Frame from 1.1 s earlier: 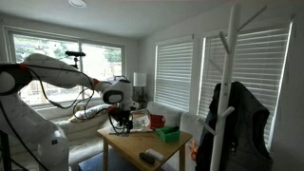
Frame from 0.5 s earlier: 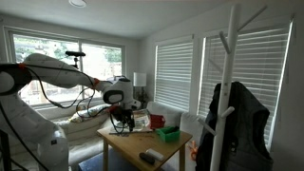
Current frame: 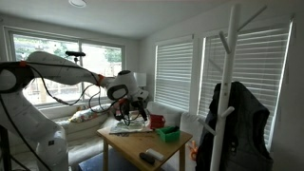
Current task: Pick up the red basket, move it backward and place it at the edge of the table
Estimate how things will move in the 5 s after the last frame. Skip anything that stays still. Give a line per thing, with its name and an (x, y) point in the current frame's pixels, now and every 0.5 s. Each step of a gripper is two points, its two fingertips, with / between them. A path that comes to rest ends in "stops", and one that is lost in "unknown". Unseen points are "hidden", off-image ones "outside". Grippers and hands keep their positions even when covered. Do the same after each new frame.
red plastic basket: (157, 122) (157, 122) (157, 122) (157, 122) (157, 122) (157, 122) (157, 121) (157, 119) (151, 107) (142, 114) (135, 121)
gripper: (146, 120)/(142, 113) (150, 119)/(147, 111) (150, 120)/(149, 111) (155, 121)/(155, 113) (157, 120)/(157, 113) (157, 124)/(157, 118) (156, 126)/(157, 123) (157, 124)/(157, 123) (153, 110)/(153, 110) (143, 115)/(143, 115) (133, 124)/(133, 124)

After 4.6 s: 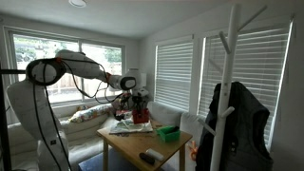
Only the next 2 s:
red plastic basket: (141, 116) (133, 123) (129, 127) (127, 129) (125, 131)
gripper: (141, 117)/(141, 117) (133, 125)/(133, 124) (130, 131)/(130, 131) (133, 129)/(132, 129) (129, 132)/(129, 131)

